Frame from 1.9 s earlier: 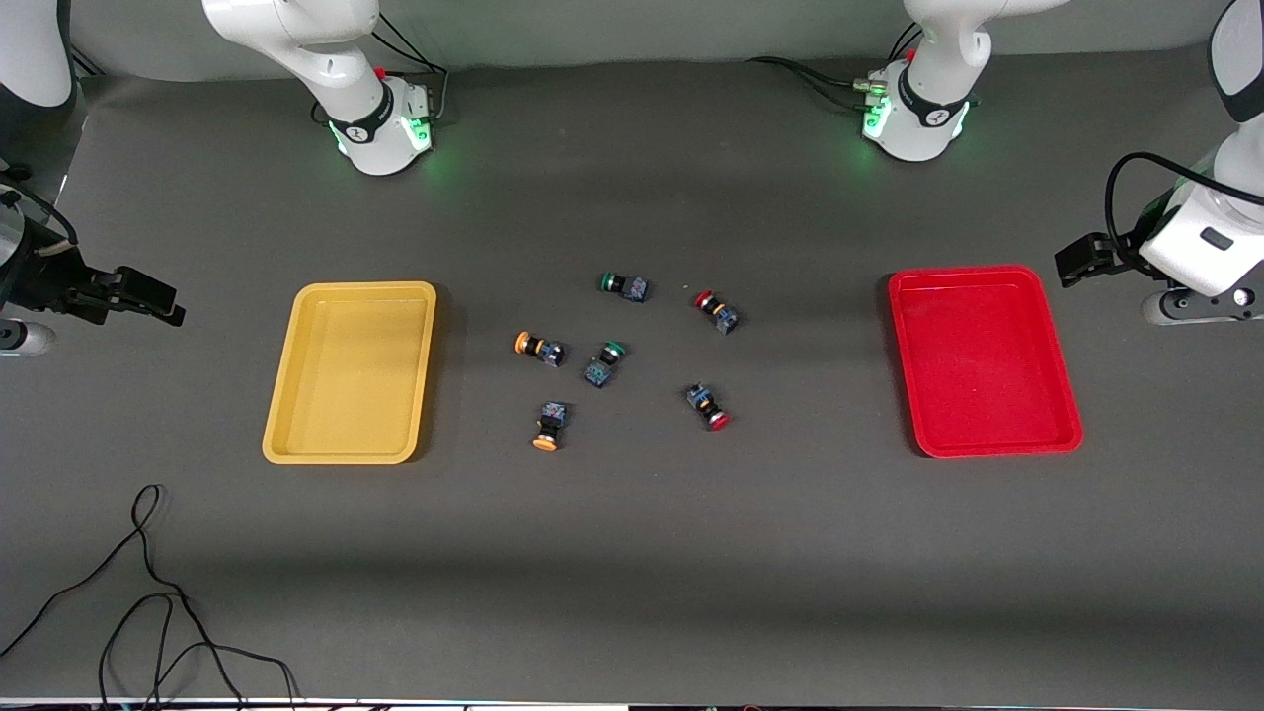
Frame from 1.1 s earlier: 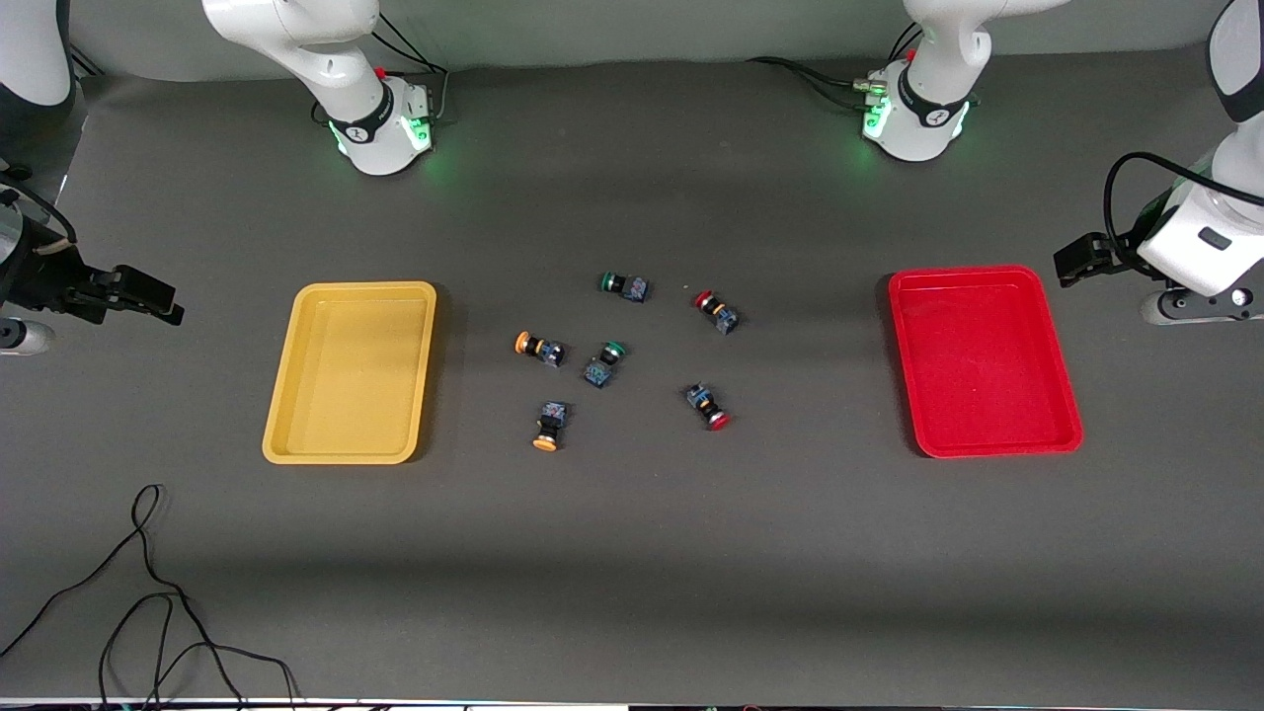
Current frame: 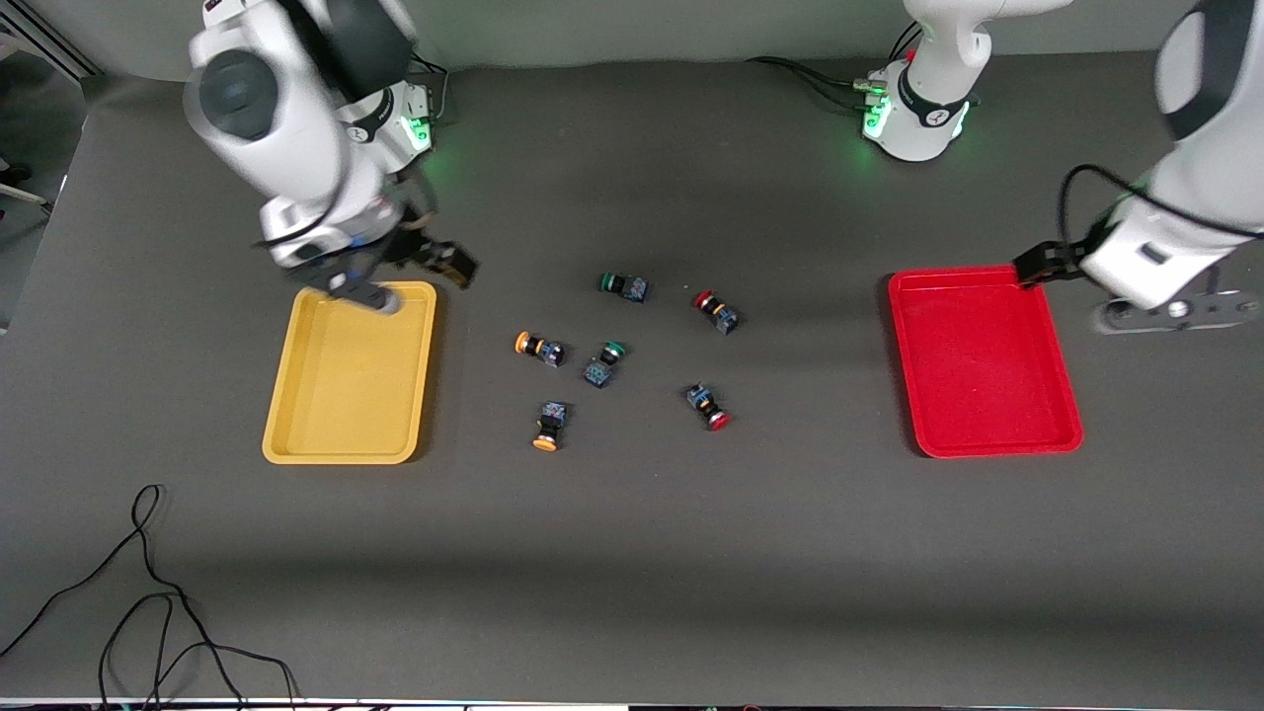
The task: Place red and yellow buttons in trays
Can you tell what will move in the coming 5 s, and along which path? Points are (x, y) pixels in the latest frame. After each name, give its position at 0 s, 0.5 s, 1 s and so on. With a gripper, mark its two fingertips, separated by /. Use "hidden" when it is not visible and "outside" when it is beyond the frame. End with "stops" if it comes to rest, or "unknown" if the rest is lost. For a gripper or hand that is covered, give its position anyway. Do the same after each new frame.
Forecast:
yellow push button: (539, 348) (539, 348) (539, 348) (539, 348) (539, 348) (539, 349) (535, 353) (520, 348) (427, 315) (333, 336) (241, 365)
red push button: (717, 310) (717, 310) (717, 310) hidden hidden hidden (918, 322) (961, 322) (952, 315) hidden hidden
robot's left gripper: (1025, 283)/(1105, 276) (837, 324)/(901, 307) (715, 337)/(763, 311) (700, 329)/(742, 303) (707, 318)/(729, 304) (732, 311)/(747, 301) (889, 322)/(908, 315) (963, 328)/(981, 323) (941, 313)/(964, 307) (922, 323)/(979, 310) (754, 376)/(804, 347)
robot's right gripper: (407, 264)/(466, 283) (444, 252)/(495, 283) (474, 265)/(498, 316) (519, 284)/(533, 335) (542, 320)/(545, 368) (541, 331)/(543, 378) (545, 350)/(546, 369) (538, 344)/(540, 361) (443, 302)/(454, 320) (277, 296)/(298, 304) (225, 351)/(246, 351)

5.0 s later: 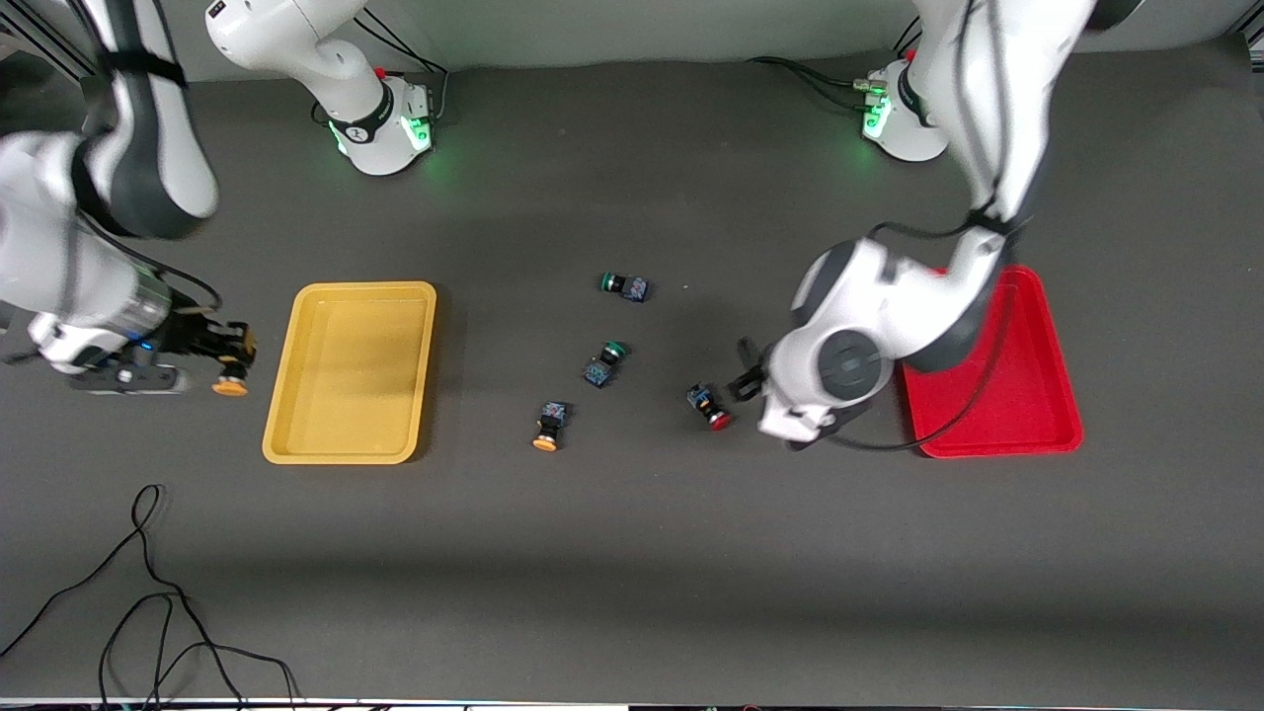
yellow push button: (233, 367) (277, 377) (300, 383) (309, 386) (318, 389) hidden (318, 389) (318, 389) (318, 389) (318, 389) hidden
yellow push button: (549, 427) (549, 427) (549, 427) (549, 427) (549, 427) (549, 427) (549, 427) (552, 427) (541, 417) (469, 402) (382, 385)
red push button: (705, 405) (705, 405) (754, 400) (835, 392) (921, 385) (1005, 387) stops
robot's left gripper: (744, 381)/(792, 352) (701, 429)/(741, 396) (700, 420)/(715, 408) (748, 402)/(764, 391) (916, 393)/(936, 387) (997, 395)/(1017, 393) (989, 391)/(1043, 388) (1036, 377)/(1103, 374) (1062, 334)/(1141, 330) (1074, 297)/(1157, 291) (1080, 297)/(1165, 291)
robot's right gripper: (229, 357)/(250, 357) (268, 379)/(288, 378) (304, 381)/(322, 379) (291, 391)/(338, 382) (284, 382)/(340, 383) (416, 384)/(473, 395) (516, 419)/(568, 427) (528, 432)/(567, 442) (542, 430)/(558, 435) (452, 411)/(472, 410) (358, 395)/(376, 393)

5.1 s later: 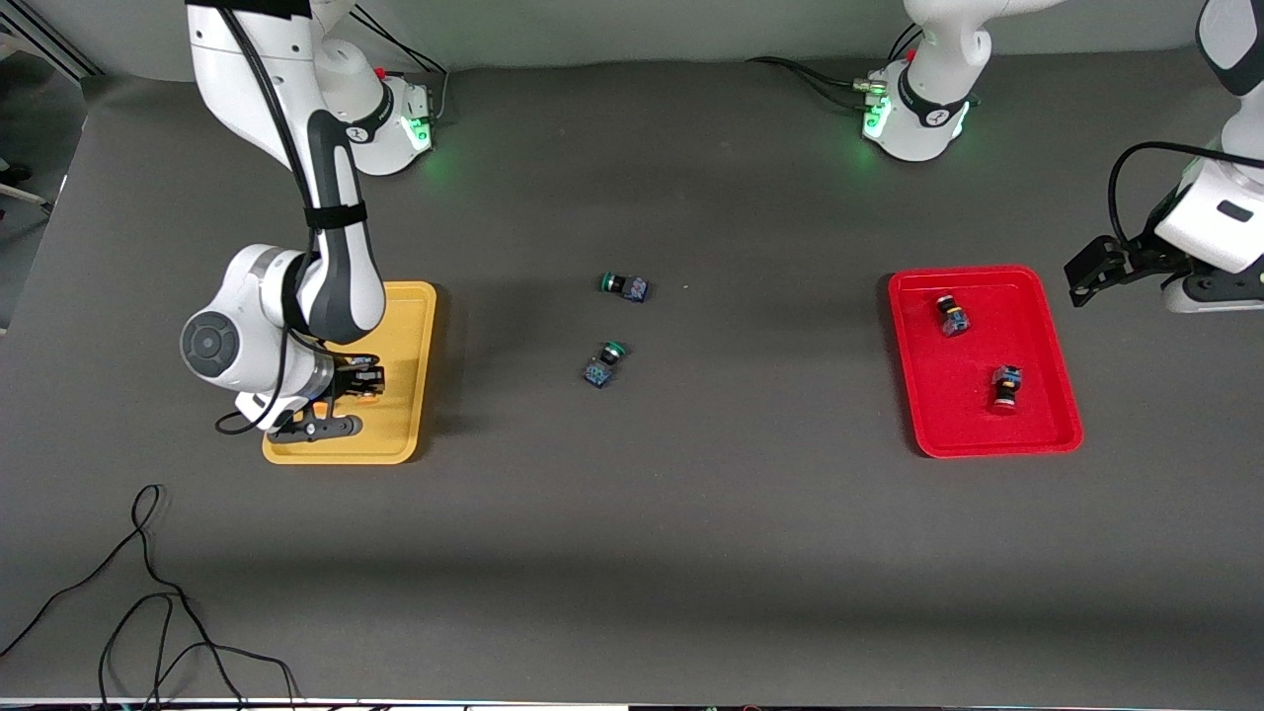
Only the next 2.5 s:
robot's left gripper: (1079, 299)/(1163, 294) (1075, 305)/(1158, 299) (1075, 308)/(1157, 303) (1078, 319)/(1162, 314) stops
robot's right gripper: (359, 391)/(376, 389) (357, 391)/(389, 388) (314, 397)/(370, 395) (261, 383)/(327, 383) (171, 353)/(239, 357) (117, 333)/(182, 340)

